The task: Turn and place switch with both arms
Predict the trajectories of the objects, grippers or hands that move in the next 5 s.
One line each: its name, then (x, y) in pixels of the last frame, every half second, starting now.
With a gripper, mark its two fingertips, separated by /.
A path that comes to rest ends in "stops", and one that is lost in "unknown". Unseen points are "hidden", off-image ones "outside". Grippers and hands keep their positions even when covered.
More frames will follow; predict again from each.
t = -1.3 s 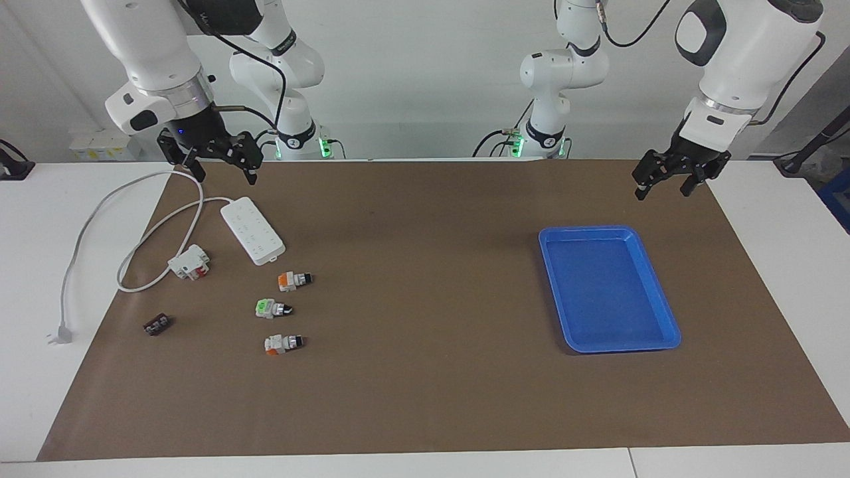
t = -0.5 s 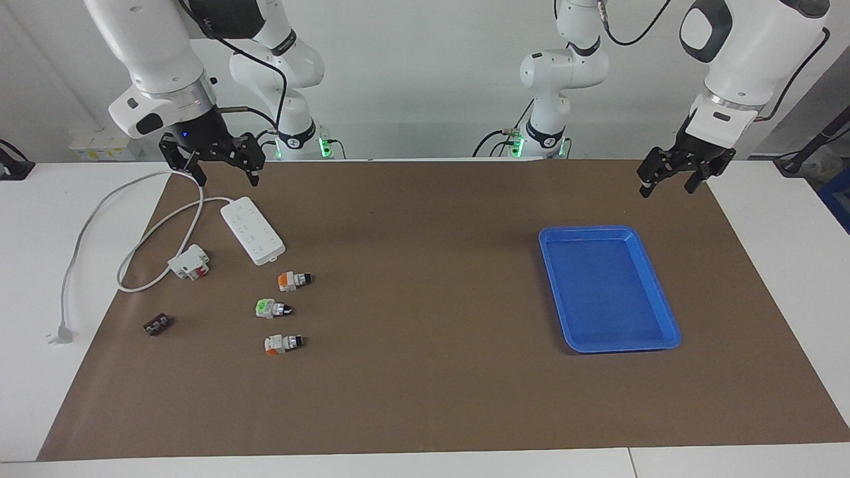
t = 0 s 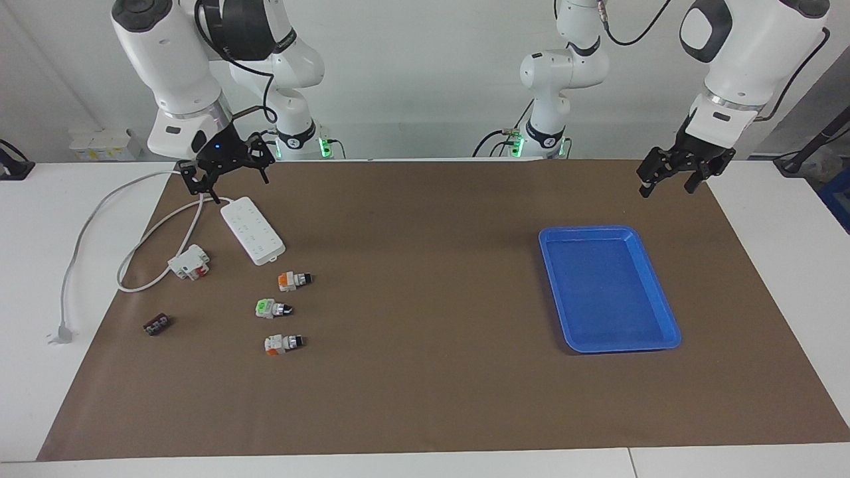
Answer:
robot's right gripper: (219, 200)/(264, 182) (243, 221)/(268, 190) (264, 247)/(270, 214) (282, 265)/(279, 233) (288, 275)/(282, 246) (298, 277)/(291, 249) (298, 283)/(291, 256) (294, 289)/(288, 261) stops

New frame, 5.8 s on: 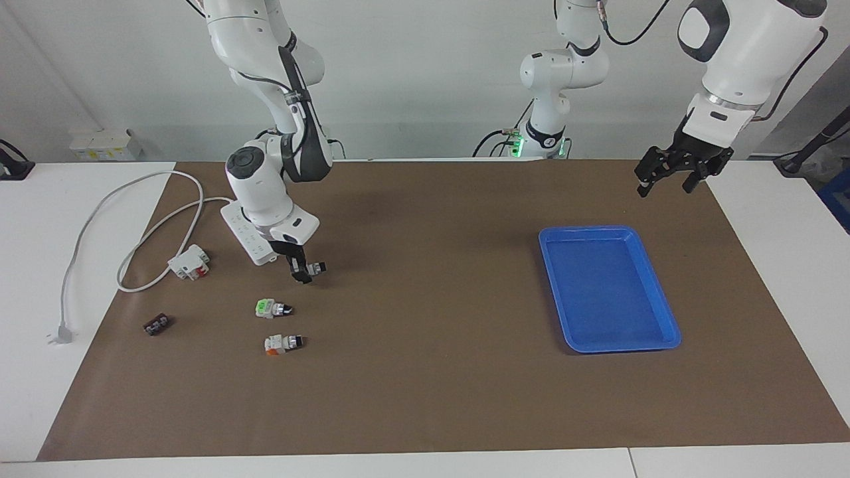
small grey switch with black knob: (309, 270) (365, 253) (398, 228) (421, 217) (438, 211) (452, 203) (458, 199) stops
robot's left gripper: (644, 194)/(686, 189) (624, 192)/(663, 192) (589, 189)/(613, 194) (541, 187)/(556, 193) (508, 193)/(516, 198) (490, 196)/(497, 200) (484, 202)/(489, 204) (477, 199)/(481, 201) (468, 195)/(472, 196) stops
robot's right gripper: (308, 282)/(305, 271) (361, 266)/(360, 254) (393, 239)/(393, 226) (414, 231)/(416, 217) (432, 225)/(434, 211) (448, 217)/(447, 203) (454, 212)/(453, 199) stops

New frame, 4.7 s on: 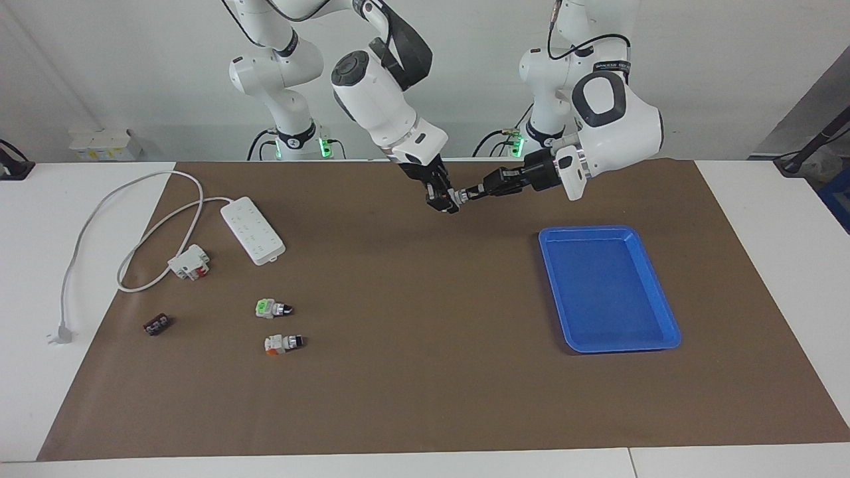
small grey switch with black knob: (458, 198) (458, 198) (455, 201) (452, 205) (450, 208) (451, 209) (453, 215) (453, 219) (467, 239) (497, 257) (547, 265)
robot's left gripper: (469, 195)/(471, 196) (469, 195)/(471, 196) (467, 199)/(467, 197) (466, 204)/(465, 202) (465, 207)/(464, 204) (466, 209)/(464, 205) (468, 213)/(466, 209) (469, 214)/(467, 211) (485, 235)/(483, 232) (504, 246)/(503, 244) (550, 253)/(550, 250)
robot's right gripper: (455, 212)/(453, 198) (455, 211)/(454, 198) (451, 214)/(451, 201) (449, 219)/(449, 206) (448, 222)/(448, 209) (448, 223)/(448, 210) (450, 228)/(450, 204) (451, 229)/(450, 199) (448, 213)/(444, 183) (431, 213)/(428, 182) (397, 209)/(397, 177)

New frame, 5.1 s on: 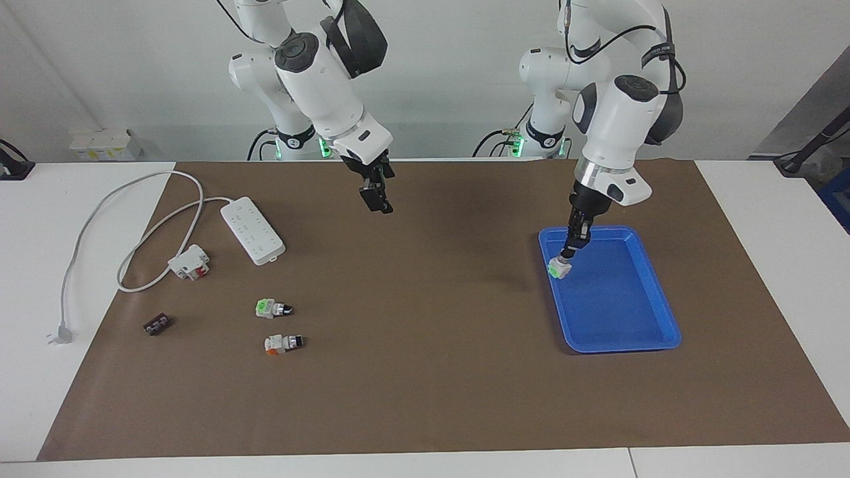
small grey switch with black knob: (560, 266) (611, 262) (622, 255) (625, 254) (627, 254) (631, 262) (633, 272) stops
robot's left gripper: (568, 255)/(568, 252) (616, 254)/(618, 252) (630, 248)/(633, 247) (634, 247)/(637, 246) (635, 247)/(638, 246) (632, 247)/(637, 246) (627, 249)/(649, 243) (614, 243)/(642, 240) (614, 219)/(648, 216) (618, 190)/(657, 188) (618, 183)/(661, 181)
robot's right gripper: (389, 211)/(391, 179) (357, 217)/(367, 182) (337, 215)/(362, 182) (321, 207)/(360, 182) (292, 201)/(340, 186) (267, 190)/(316, 189) (257, 186)/(305, 189) (250, 184)/(297, 188) (230, 186)/(277, 191) (216, 183)/(263, 189) (209, 183)/(255, 190)

